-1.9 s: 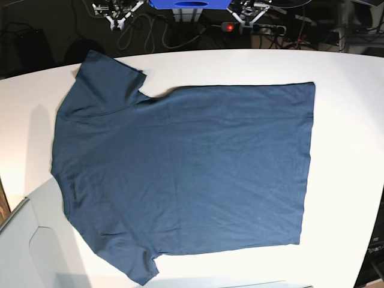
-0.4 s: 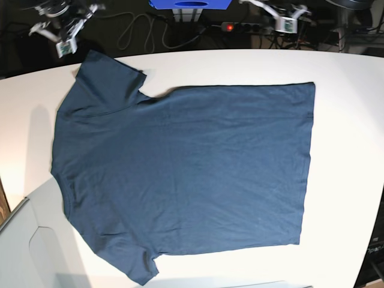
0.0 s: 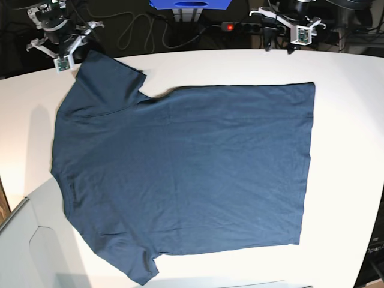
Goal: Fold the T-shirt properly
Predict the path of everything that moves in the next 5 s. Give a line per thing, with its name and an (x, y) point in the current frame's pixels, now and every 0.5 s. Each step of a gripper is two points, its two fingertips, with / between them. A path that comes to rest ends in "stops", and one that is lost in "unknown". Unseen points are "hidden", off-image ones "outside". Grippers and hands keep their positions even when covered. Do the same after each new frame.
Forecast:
dark blue T-shirt: (176, 169) (176, 169) (176, 169) (176, 169) (176, 169) (176, 169) (176, 169) (176, 169) (176, 172) (176, 175) (179, 189)
robot's left gripper: (294, 53)/(274, 50) (325, 84)/(305, 87) (326, 80)/(310, 87) (324, 80)/(309, 87) (316, 86)/(315, 87) (313, 86)/(312, 86) (313, 85)/(312, 86) (313, 85)/(313, 85) (315, 84)/(315, 85) (322, 102)/(321, 103) (332, 142)/(331, 143)
robot's right gripper: (73, 62)/(63, 64) (84, 67)/(63, 73) (84, 68)/(63, 74) (84, 68)/(63, 74) (72, 70)/(51, 75) (76, 78)/(56, 84) (81, 85)/(62, 90) (73, 90)/(72, 90) (67, 101)/(66, 101) (65, 129)/(64, 129) (68, 172)/(67, 172)

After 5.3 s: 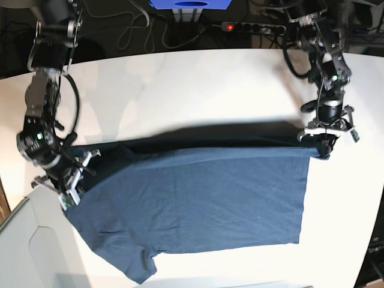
robot's left gripper: (332, 153)/(332, 153) (334, 168)/(333, 169) (329, 178)/(328, 178) (335, 177)/(326, 183) (332, 139)/(320, 150) (325, 146)/(313, 157) (319, 150)/(316, 153) (317, 150)/(317, 150) (318, 146)/(317, 147) (322, 149)/(322, 149) (337, 179)/(337, 179)
robot's right gripper: (76, 194)/(76, 194) (77, 212)/(77, 212) (78, 210)/(78, 210) (81, 208)/(61, 214) (75, 190)/(56, 197) (69, 178)/(50, 185) (50, 175)/(31, 180) (55, 176)/(38, 178) (61, 168)/(46, 169) (57, 169)/(55, 169) (42, 198)/(40, 198)

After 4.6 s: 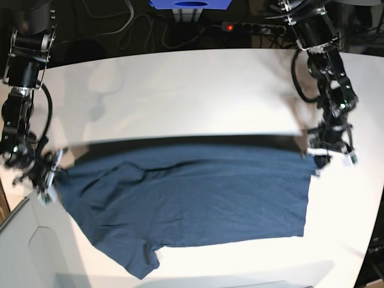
dark blue T-shirt: (182, 197) (179, 203) (179, 191) (178, 179) (177, 149) (176, 130) (174, 123) (173, 119) stops
robot's left gripper: (329, 163)/(328, 164) (337, 177)/(336, 177) (334, 169)/(333, 170) (326, 140)/(325, 140) (337, 103)/(336, 104) (330, 69)/(329, 69) (329, 61)/(328, 61) (333, 59)/(327, 62) (357, 77)/(350, 82) (354, 148)/(339, 159) (323, 161)/(307, 168)
robot's right gripper: (54, 182)/(52, 183) (43, 195)/(41, 196) (42, 203)/(40, 204) (47, 151)/(45, 152) (38, 117)/(36, 118) (40, 99)/(38, 100) (38, 92)/(36, 93) (44, 88)/(27, 98) (29, 109)/(8, 118) (43, 120)/(22, 132) (36, 114)/(14, 125)

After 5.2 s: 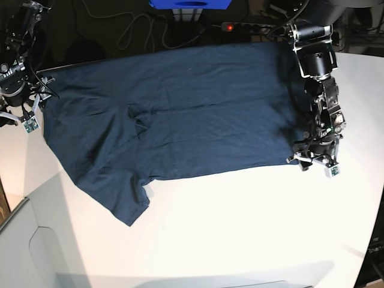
dark blue T-shirt: (173, 119) (173, 119) (173, 120) (173, 120) (173, 121) (173, 121) (174, 120) (175, 114) (175, 108) (174, 103) (173, 101)
robot's left gripper: (322, 162)/(310, 168) (315, 164)/(315, 164) (310, 174)/(309, 174) (310, 178)/(309, 178) (309, 170)/(308, 171) (312, 170)/(311, 170) (315, 176)/(314, 176) (317, 169)/(316, 169) (324, 146)/(323, 146) (319, 129)/(318, 129) (316, 120)/(316, 120)
robot's right gripper: (35, 116)/(14, 126) (39, 156)/(16, 164) (81, 198)/(62, 203) (93, 207)/(74, 211) (96, 195)/(77, 196) (87, 195)/(86, 195) (66, 201)/(65, 202) (60, 185)/(59, 185) (52, 157)/(52, 157) (52, 146)/(51, 146) (53, 134)/(53, 134)

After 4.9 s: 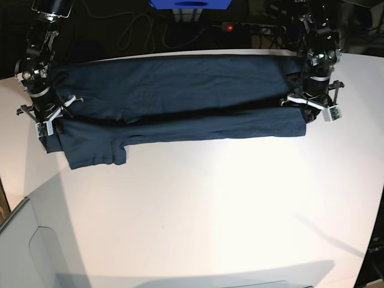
robot's left gripper: (317, 122)/(316, 122) (316, 119)/(315, 120) (324, 119)/(324, 120) (322, 116)/(321, 117) (320, 114)/(319, 115) (323, 111)/(313, 115) (322, 107)/(312, 112) (322, 107)/(312, 112) (323, 109)/(313, 113) stops
robot's right gripper: (53, 135)/(52, 135) (54, 125)/(54, 125) (52, 121)/(51, 121) (52, 116)/(51, 116) (54, 117)/(40, 120) (67, 158)/(46, 161) (76, 156)/(63, 157) (57, 154)/(57, 154) (71, 104)/(70, 104) (61, 95)/(60, 95) (66, 92)/(50, 100)

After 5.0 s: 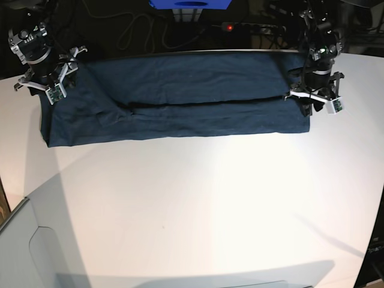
dark blue T-shirt: (174, 97) (174, 97) (174, 97) (174, 97) (175, 97) (175, 97) (166, 99) (147, 100) (138, 100) (134, 100) (133, 100)
robot's left gripper: (324, 111)/(314, 116) (336, 108)/(326, 113) (326, 95)/(310, 104) (325, 90)/(309, 99) (319, 93)/(313, 96) (317, 97)/(316, 98) (285, 119)/(284, 120) (212, 121)/(211, 121) (165, 121)/(164, 120) (152, 127)/(150, 127) (146, 127)/(143, 127)
robot's right gripper: (66, 92)/(50, 100) (84, 94)/(67, 102) (94, 92)/(78, 99) (94, 93)/(78, 100) (94, 94)/(78, 101) (94, 94)/(78, 101) (94, 94)/(78, 101) (94, 94)/(78, 101) (92, 94)/(76, 102) stops

